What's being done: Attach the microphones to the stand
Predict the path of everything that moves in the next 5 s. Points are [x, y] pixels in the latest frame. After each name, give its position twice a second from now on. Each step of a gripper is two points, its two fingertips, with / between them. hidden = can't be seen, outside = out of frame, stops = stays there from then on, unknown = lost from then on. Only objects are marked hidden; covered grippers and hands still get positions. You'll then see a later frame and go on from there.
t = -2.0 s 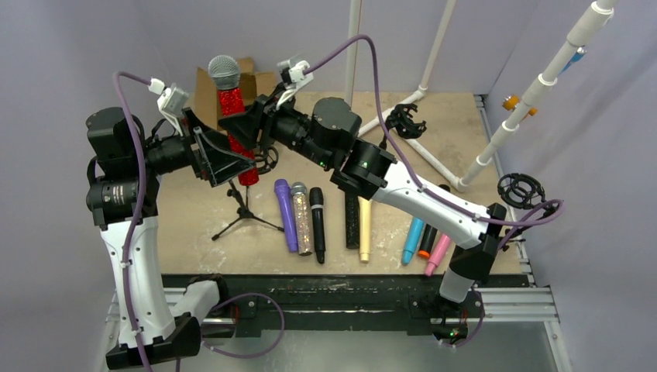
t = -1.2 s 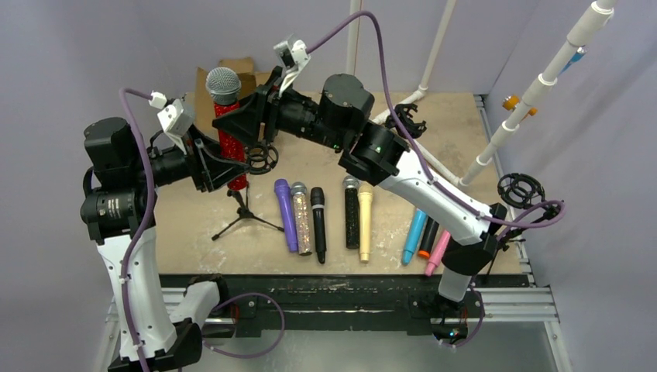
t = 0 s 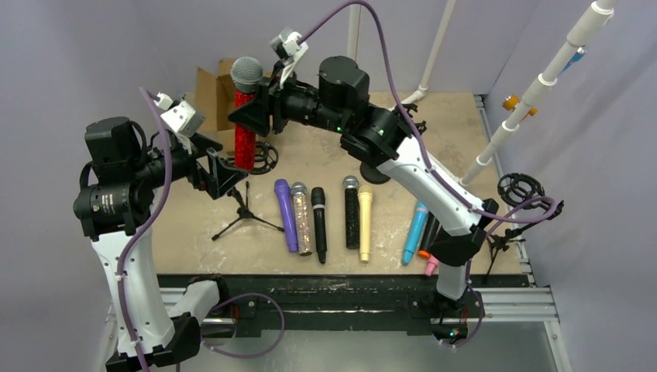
red glitter microphone: [245, 111] [268, 98] [264, 103] [261, 108] [264, 112] [266, 115] [264, 117] [264, 119] [263, 126] [260, 138] [259, 145]
robot's left gripper: [222, 145]/[247, 170] [212, 159]/[236, 180] [218, 162]/[235, 178] [224, 162]/[233, 170] stops
robot's right gripper: [232, 113]/[240, 103] [255, 99]/[266, 91] [251, 101]/[262, 93] [248, 106]/[259, 99] [248, 109]/[260, 102] [254, 112]/[266, 105] [251, 115]/[265, 110] [256, 114]/[270, 111] [255, 116]/[270, 114] [246, 133]/[259, 128] [247, 146]/[259, 141]

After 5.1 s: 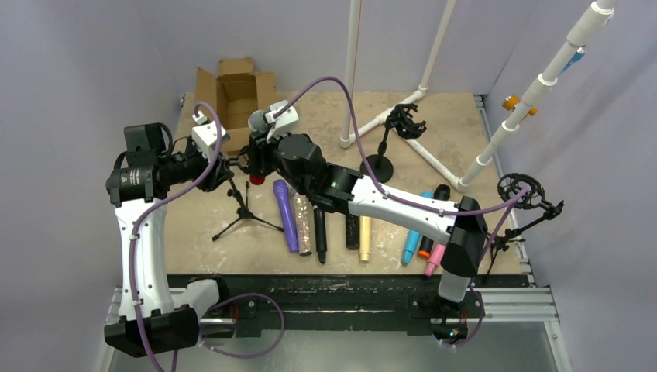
red glitter microphone: [259, 146] [260, 145] [260, 145] [260, 142] [257, 132] [254, 119] [250, 114] stops
black tripod microphone stand: [248, 187] [248, 187] [248, 187] [247, 181] [243, 170] [242, 158] stops
robot's left gripper: [225, 163]/[233, 172] [225, 162]/[233, 172] [225, 162]/[234, 172] [226, 161]/[234, 170] [222, 141]/[231, 150] [221, 131]/[230, 139] [208, 129]/[229, 143] [201, 142]/[231, 161] [216, 166]/[243, 182] stops
robot's right gripper: [245, 148]/[261, 141] [241, 148]/[273, 130] [248, 122]/[270, 112] [247, 130]/[269, 120] [287, 118]/[320, 107] [326, 148]/[357, 142] [350, 139]/[382, 139] [388, 102]/[417, 106] [391, 110]/[405, 111] [388, 107]/[388, 107] [385, 101]/[399, 105]

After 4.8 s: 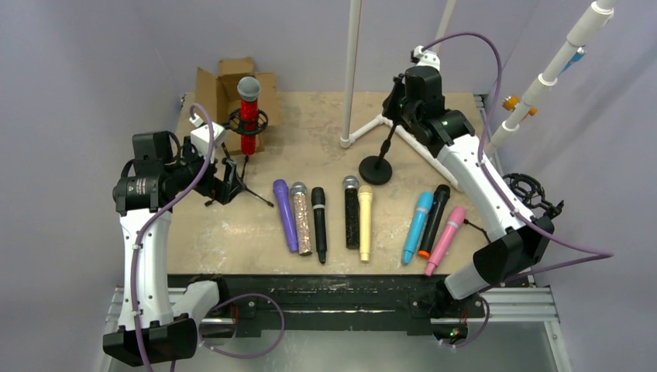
black round-base microphone stand: [392, 143] [392, 147] [391, 147] [391, 146] [391, 137] [371, 122] [335, 125] [323, 133] [319, 138] stops
robot's right gripper: [386, 103]/[386, 103] [395, 119]/[415, 123] [382, 155]/[396, 156] [380, 146]/[393, 147] [390, 140]/[390, 140] [364, 109]/[364, 109] [326, 121]/[326, 121] [319, 133]/[319, 133] [306, 134]/[324, 140] [302, 149]/[328, 152] [360, 204]/[387, 208]

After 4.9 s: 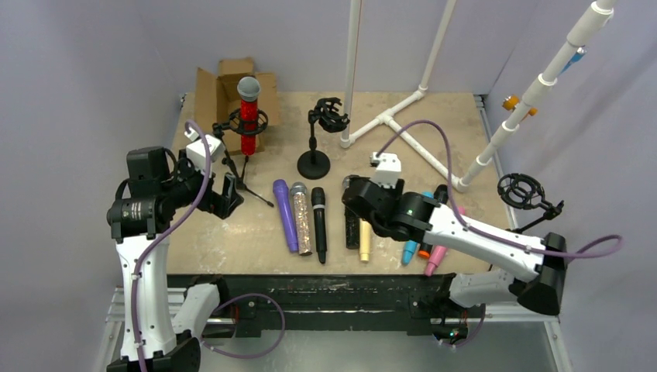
blue microphone: [417, 227] [417, 227] [417, 227] [413, 228] [394, 211] [364, 180] [291, 143] [247, 143] [245, 140] [251, 137] [301, 102]
robot's left gripper: [214, 181]/[242, 197] [217, 181]/[245, 196] [227, 180]/[251, 194] [226, 180]/[250, 194] [225, 179]/[249, 194] [228, 178]/[251, 195] [244, 175]/[260, 197] [249, 173]/[258, 186] [250, 170]/[256, 177] [253, 172]/[258, 179] [250, 154]/[271, 176]
robot's right gripper: [352, 199]/[380, 201] [410, 218]/[429, 228] [418, 211]/[433, 220] [411, 210]/[424, 217] [396, 218]/[402, 220] [363, 173]/[372, 176] [285, 132]/[296, 133] [238, 137]/[250, 135] [231, 136]/[248, 130] [234, 135]/[245, 129] [317, 78]/[330, 77]

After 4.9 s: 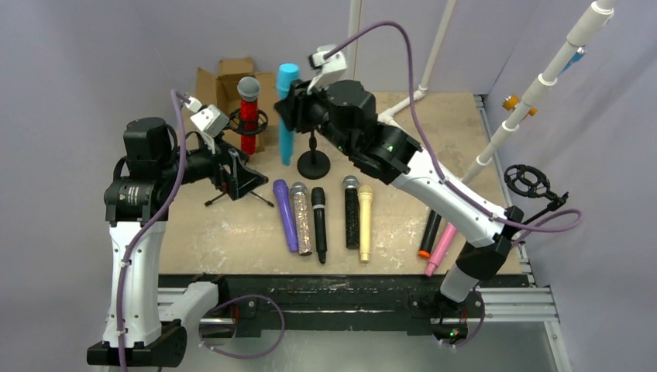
blue microphone: [286, 112] [342, 72] [346, 81] [336, 93] [333, 96] [343, 99] [348, 100] stops
robot's left gripper: [247, 154]/[267, 176] [261, 159]/[282, 177] [257, 160]/[280, 179] [252, 161]/[277, 179] [249, 165]/[274, 184] [248, 168]/[273, 187] [245, 170]/[270, 189] [243, 169]/[268, 189] [242, 166]/[268, 187] [248, 164]/[272, 186] [251, 163]/[274, 185]
robot's right gripper: [279, 102]/[291, 99] [346, 55]/[358, 56] [339, 77]/[351, 78] [335, 86]/[346, 87] [327, 86]/[338, 90] [334, 94]/[350, 100] [324, 104]/[355, 111] [348, 106]/[383, 114] [418, 140]/[456, 152] [491, 159]/[530, 177] [496, 165]/[531, 181]

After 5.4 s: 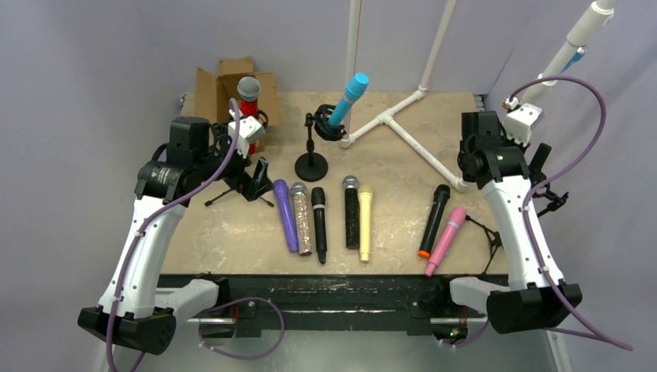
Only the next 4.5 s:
black tripod microphone stand: [518, 215] [517, 214] [500, 202] [472, 185] [438, 179] [406, 166] [389, 161] stops
pink microphone: [446, 240] [446, 240] [438, 239] [425, 238] [412, 244] [392, 244] [381, 240] [377, 240] [378, 239] [386, 242]
black microphone with orange end: [433, 220] [433, 220] [416, 216] [389, 209] [374, 209] [365, 209] [356, 209] stops
cream microphone: [364, 223] [364, 223] [364, 223] [364, 223] [357, 223] [348, 223] stops
black glitter microphone with silver head: [351, 212] [351, 212] [351, 212] [350, 212] [341, 212] [332, 213] stops
robot's left gripper: [251, 162]/[274, 185] [251, 162]/[273, 185] [247, 163]/[270, 186] [246, 163]/[269, 186] [241, 164]/[266, 188] [239, 165]/[265, 188] [239, 165]/[264, 189] [239, 166]/[264, 190] stops
robot's right gripper: [507, 157]/[539, 175] [510, 167]/[520, 173] [502, 159]/[503, 159] [481, 148]/[481, 149] [422, 143]/[422, 143] [400, 131]/[400, 131] [373, 129]/[396, 124] [416, 123]/[437, 130] [399, 183]/[415, 188] [389, 158]/[401, 161]

